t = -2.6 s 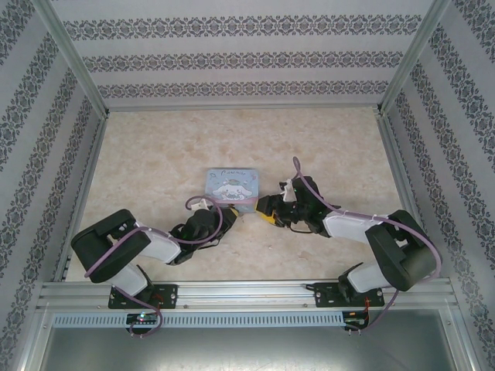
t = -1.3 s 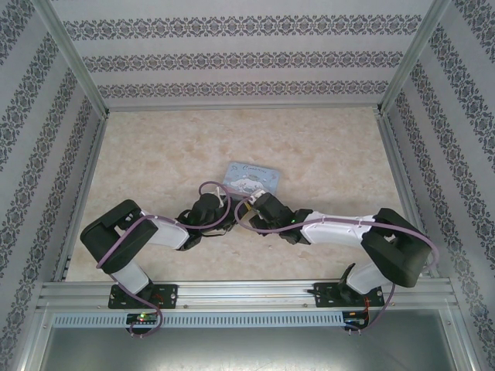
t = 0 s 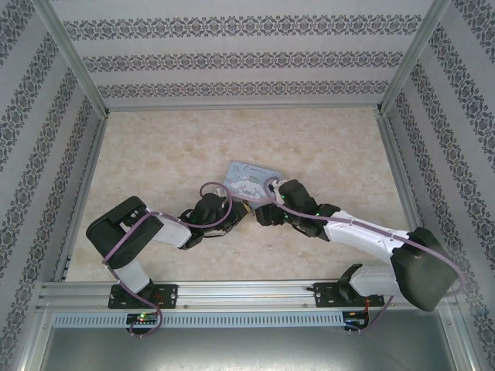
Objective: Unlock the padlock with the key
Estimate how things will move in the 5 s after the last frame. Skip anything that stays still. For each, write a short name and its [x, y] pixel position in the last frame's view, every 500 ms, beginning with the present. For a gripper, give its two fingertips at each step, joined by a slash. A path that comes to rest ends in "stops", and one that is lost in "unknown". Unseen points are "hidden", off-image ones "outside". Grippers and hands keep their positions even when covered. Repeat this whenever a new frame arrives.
light blue cartoon tin box: [251, 184] [250, 184] [246, 178] [244, 174] [244, 175] [246, 174] [247, 173] [250, 174] stops
small blue padlock: hidden hidden [248, 200] [248, 200] [248, 199] [251, 198] [253, 198] [255, 198] [256, 198] [258, 195] [261, 191]
small silver key: hidden hidden [249, 211] [249, 211] [250, 211] [249, 209] [250, 206] [251, 206] [252, 206] [253, 205] [257, 201]
robot's left gripper: [248, 211]/[248, 210] [242, 215]/[248, 210] [225, 210]/[240, 199] [213, 200]/[231, 187] [208, 191]/[226, 178] [208, 191]/[226, 177] [209, 184]/[228, 172] [212, 179]/[235, 173] [212, 187]/[238, 185] [214, 187]/[240, 185] [217, 186]/[243, 184]
robot's right gripper: [258, 212]/[275, 207] [250, 213]/[265, 215] [249, 197]/[264, 202] [255, 199]/[265, 202] [247, 205]/[256, 206] [246, 204]/[250, 204] [258, 201]/[258, 201] [259, 202]/[259, 203] [260, 202]/[260, 202] [261, 199]/[261, 200] [265, 195]/[265, 195]

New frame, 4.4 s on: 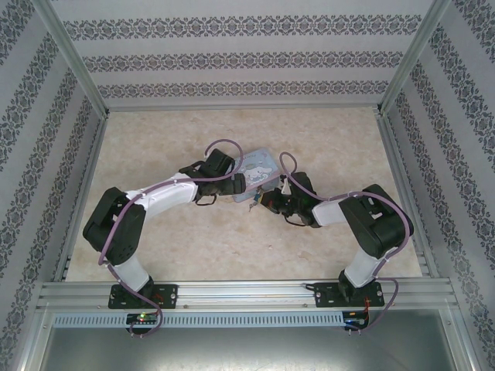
small blue padlock: [258, 196] [261, 192] [263, 188] stops
small silver key: [252, 206] [256, 202] [259, 197] stops
robot's right gripper: [261, 200]/[261, 200] [264, 196]/[264, 196] [268, 189]/[268, 190] [274, 181]/[274, 182] [271, 184]/[276, 189] [262, 185]/[267, 188] [262, 187]/[262, 187] [261, 188]/[267, 191] [259, 184]/[268, 187] stops

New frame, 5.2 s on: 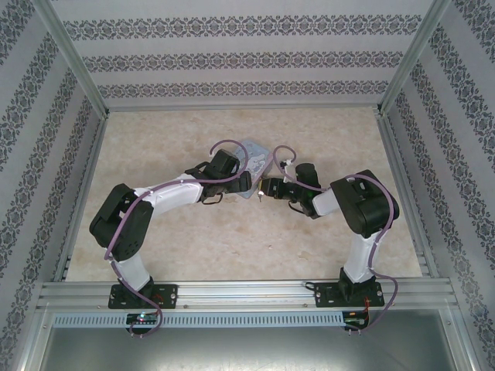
small blue padlock: [261, 186] [261, 186] [261, 186] [262, 184] [264, 182] [267, 177] [280, 187] [285, 206] stops
small silver key: [260, 196] [259, 196] [259, 195] [259, 193] [260, 191] [263, 184] [274, 192] [280, 210] [281, 214] stops
robot's left gripper: [221, 185]/[245, 183] [221, 185]/[245, 183] [221, 185]/[245, 183] [221, 185]/[246, 183] [221, 185]/[246, 182] [223, 184]/[247, 182] [222, 184]/[247, 182] [218, 190]/[244, 189] [192, 173]/[220, 169] [140, 170]/[170, 167] [139, 182]/[166, 179]
robot's right gripper: [259, 185]/[265, 186] [262, 188]/[265, 188] [264, 188]/[264, 189] [264, 188]/[264, 188] [267, 187]/[267, 187] [271, 177]/[271, 178] [283, 187]/[283, 188] [287, 208]/[290, 213] [297, 183]/[310, 199] [329, 164]/[356, 172] [327, 170]/[355, 174]

